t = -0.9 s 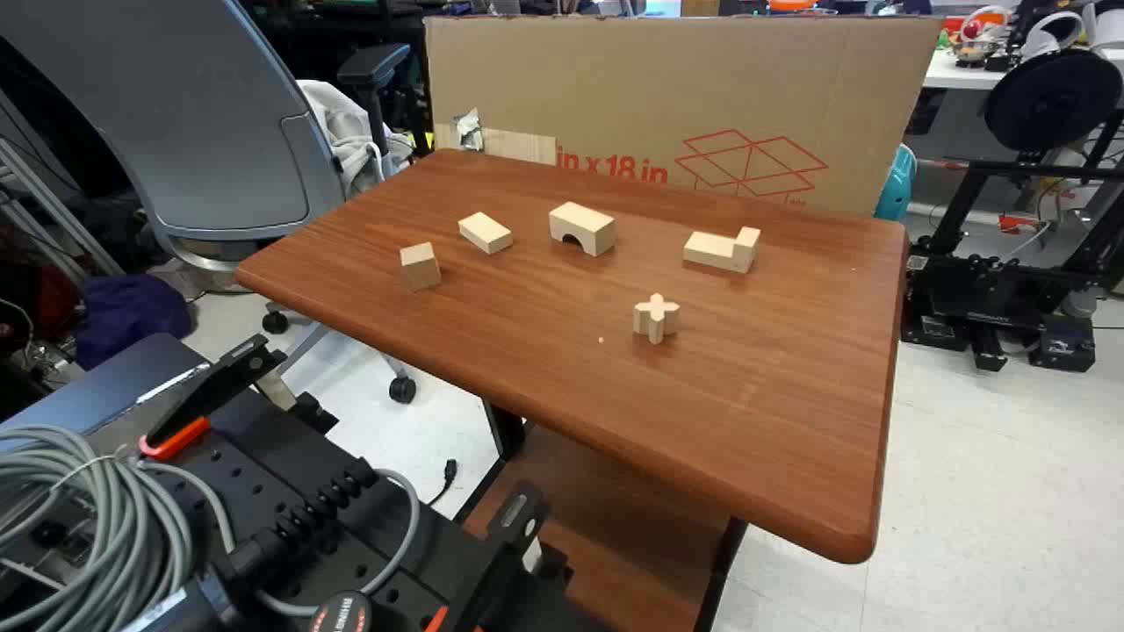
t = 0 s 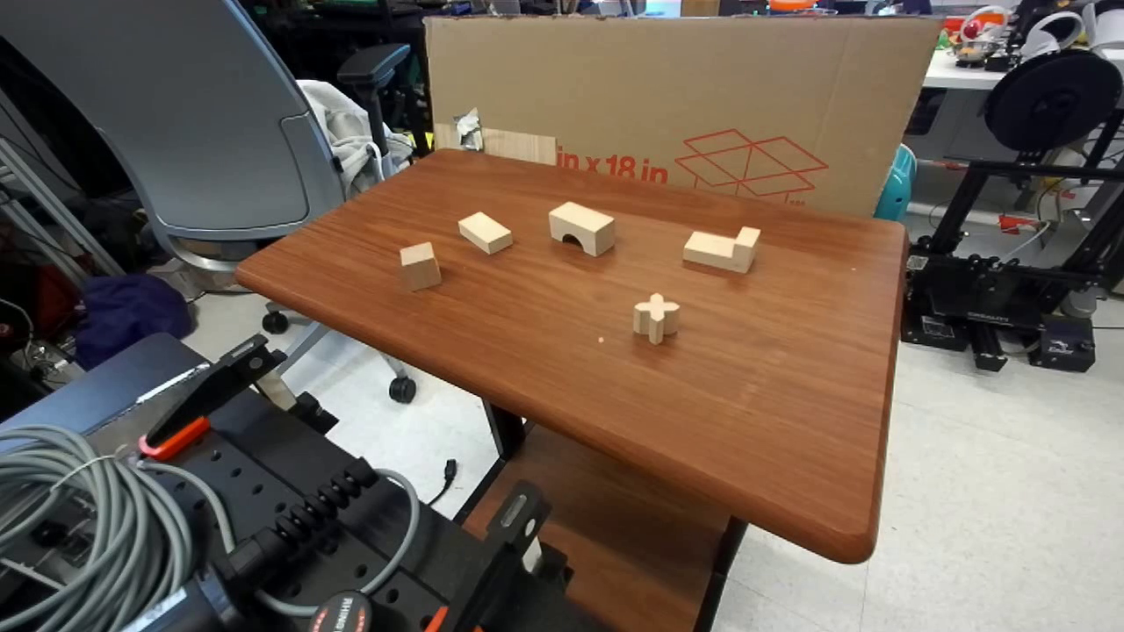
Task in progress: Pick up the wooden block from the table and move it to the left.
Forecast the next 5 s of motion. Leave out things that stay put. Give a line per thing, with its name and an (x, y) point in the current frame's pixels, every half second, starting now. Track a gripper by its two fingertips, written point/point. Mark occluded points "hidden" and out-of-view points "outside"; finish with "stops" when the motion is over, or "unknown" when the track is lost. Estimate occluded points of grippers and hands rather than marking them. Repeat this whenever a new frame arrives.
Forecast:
gripper: outside outside outside outside (622, 17)/(503, 1) (616, 136)/(524, 109) (616, 191)/(540, 160) (598, 220)/(528, 190) (607, 219)/(538, 192) (615, 221)/(546, 194) (617, 241)/(550, 215)

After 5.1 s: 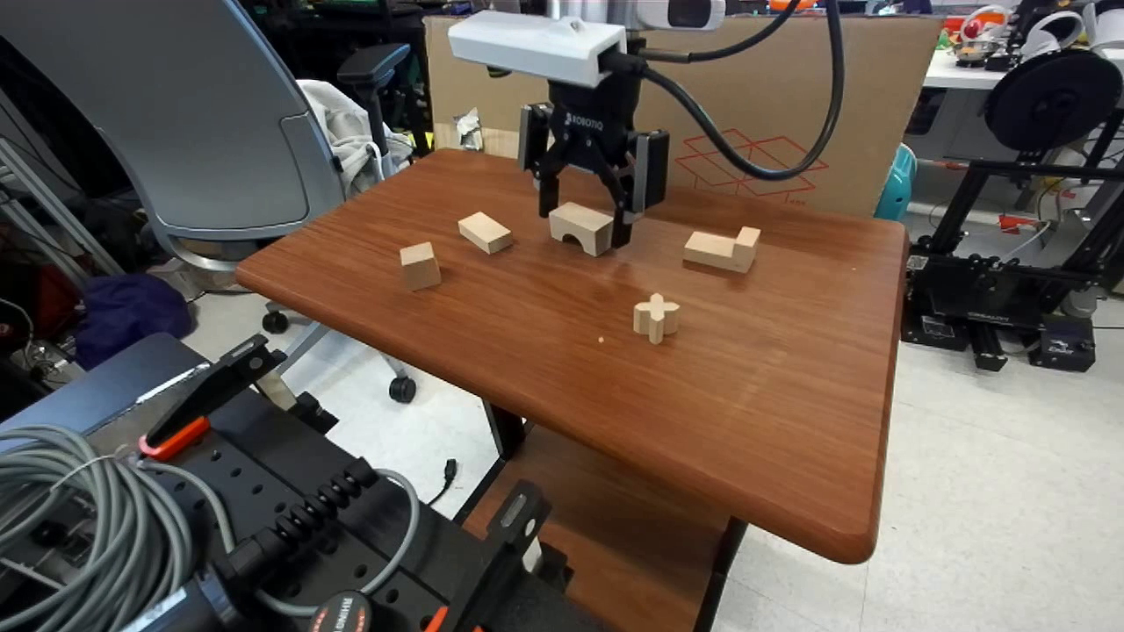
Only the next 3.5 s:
wooden arch block: (581, 228) (583, 218) (547, 153) (498, 134) (469, 156) (474, 194) (479, 197) (482, 201)
gripper: (617, 246)/(551, 219) (610, 243)/(561, 225) (595, 178)/(539, 168) (524, 145)/(472, 138) (500, 174)/(450, 165) (503, 214)/(455, 205) (507, 214)/(459, 205) (520, 207)/(453, 194)

